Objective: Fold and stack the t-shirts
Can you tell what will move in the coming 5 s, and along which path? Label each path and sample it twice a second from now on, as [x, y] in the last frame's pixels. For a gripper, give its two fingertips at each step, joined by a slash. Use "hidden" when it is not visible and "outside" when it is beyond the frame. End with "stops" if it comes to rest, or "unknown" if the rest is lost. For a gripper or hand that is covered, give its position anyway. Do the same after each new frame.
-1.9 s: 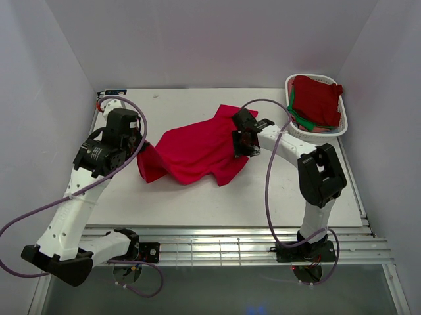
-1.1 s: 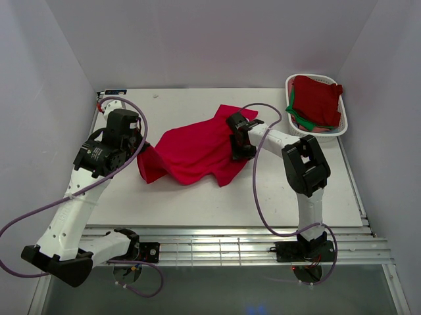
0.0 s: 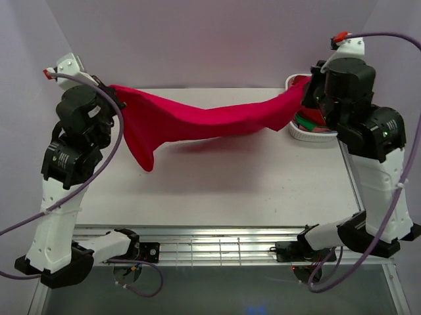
crimson t-shirt: [197, 120] [220, 133] [230, 155] [228, 127] [220, 77] [213, 143] [217, 153] [220, 165] [218, 165] [215, 165] [211, 148]
robot's left gripper: [111, 88]/[111, 88] [74, 72]/[74, 72] [109, 79]/[109, 79] [154, 48]/[154, 48] [118, 48]/[118, 48] [159, 157]/[159, 157] [159, 189]/[163, 187] [152, 181]/[161, 178] [149, 164]/[149, 164] [150, 170]/[150, 170] [145, 143]/[145, 143]
robot's right gripper: [308, 85]/[308, 85] [374, 69]/[374, 69] [359, 59]/[359, 59] [299, 38]/[299, 38] [320, 44]/[320, 44] [266, 148]/[266, 148] [277, 183]/[277, 183] [280, 188]/[291, 190] [258, 155]/[258, 155] [251, 153]/[251, 153] [249, 138]/[249, 138]

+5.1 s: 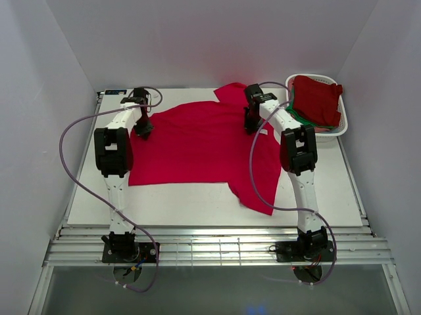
crimson t-shirt: [210, 146] [216, 157] [218, 163] [217, 169] stops
robot's left gripper: [146, 139]/[146, 139] [145, 156]/[145, 156] [145, 161]/[145, 161] [142, 165]/[142, 165] [137, 153]/[137, 153] [129, 125]/[143, 120] [133, 124]/[148, 119] [134, 126]/[149, 122] [136, 126]/[149, 122] [138, 128]/[150, 124] [141, 124]/[149, 121]
robot's right gripper: [250, 134]/[250, 134] [258, 146]/[258, 146] [262, 154]/[262, 154] [262, 163]/[262, 163] [255, 142]/[255, 142] [257, 115]/[269, 116] [263, 106]/[280, 108] [259, 109]/[275, 112] [260, 110]/[268, 112] [260, 111]/[264, 112] [260, 111]/[262, 111]

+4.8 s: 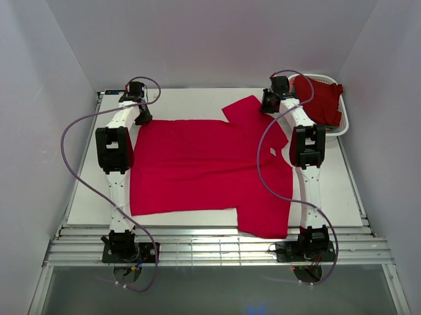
crimson t-shirt: [216, 169] [216, 168] [216, 167] [215, 166] [213, 165] [214, 169] [216, 175] [218, 180] stops
robot's left gripper: [142, 124]/[147, 122] [140, 122]/[150, 119] [146, 119]/[146, 119] [144, 120]/[144, 120] [138, 106]/[138, 106] [135, 136]/[135, 136] [132, 150]/[132, 150] [124, 164]/[136, 160] [136, 149]/[136, 149] [140, 154]/[140, 154] [136, 153]/[136, 153]
robot's right gripper: [260, 111]/[263, 111] [259, 111]/[262, 111] [260, 112]/[261, 112] [263, 109]/[263, 109] [267, 99]/[267, 99] [272, 129]/[272, 129] [277, 158]/[277, 158] [281, 170]/[288, 171] [280, 151]/[280, 151] [277, 153]/[277, 153] [281, 150]/[281, 150]

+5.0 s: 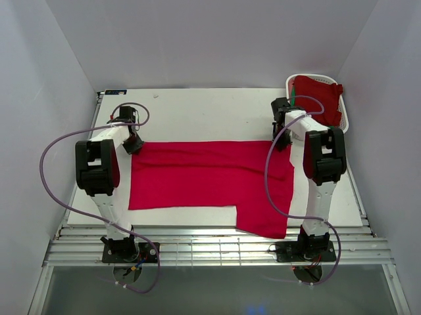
crimson t-shirt: [217, 180] [214, 162] [214, 161] [214, 161] [214, 161] [214, 161] [216, 163] [217, 164] stops
robot's left gripper: [136, 153]/[136, 153] [136, 138]/[136, 138] [126, 130]/[139, 124] [130, 150]/[142, 145] [133, 153]/[140, 150] [133, 157]/[138, 154] [129, 154]/[135, 151] [132, 135]/[138, 133] [146, 138]/[148, 137] stops
robot's right gripper: [281, 150]/[281, 150] [274, 133]/[274, 133] [274, 122]/[281, 123] [273, 138]/[279, 138] [275, 139]/[281, 139] [277, 143]/[280, 143] [282, 145]/[282, 145] [283, 153]/[283, 153] [283, 153]/[283, 153] [285, 151]/[285, 151] [289, 151]/[289, 151]

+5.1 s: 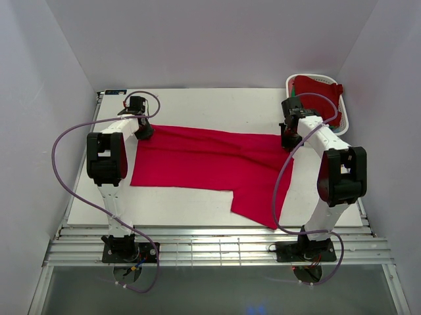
robot's left gripper: [147, 138]/[148, 138] [147, 138]/[148, 138] [147, 138]/[149, 138] [147, 138]/[149, 138] [148, 138]/[149, 138] [147, 140]/[149, 139] [145, 145]/[147, 144] [143, 143]/[145, 142] [140, 151]/[145, 149] stops
robot's right gripper: [289, 151]/[289, 151] [288, 152]/[289, 152] [283, 156]/[285, 156] [286, 149]/[286, 149] [280, 158]/[281, 158] [274, 181]/[275, 181] [276, 193]/[285, 192] [252, 150]/[258, 149] [248, 147]/[254, 147] [252, 156]/[258, 155] [257, 159]/[258, 159]

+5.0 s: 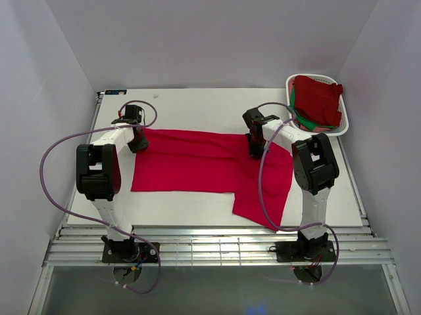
crimson t-shirt: [218, 169] [218, 170] [217, 172] [216, 176] [215, 179] [213, 182] [212, 182] [212, 182] [214, 182] [216, 178] [218, 163]
robot's left gripper: [139, 151]/[142, 150] [140, 151]/[141, 150] [138, 152]/[143, 150] [137, 154]/[142, 152] [136, 150]/[142, 147] [138, 155]/[142, 154] [138, 155]/[138, 155] [136, 150]/[136, 150] [145, 138]/[145, 138] [148, 145]/[148, 145] [150, 134]/[150, 134]
robot's right gripper: [257, 159]/[258, 159] [258, 156]/[258, 156] [250, 179]/[250, 179] [242, 187]/[242, 187] [236, 194]/[236, 194] [230, 193]/[230, 193] [222, 203]/[224, 202] [234, 181]/[235, 181] [262, 172]/[262, 172] [269, 164]/[269, 164] [265, 135]/[265, 135]

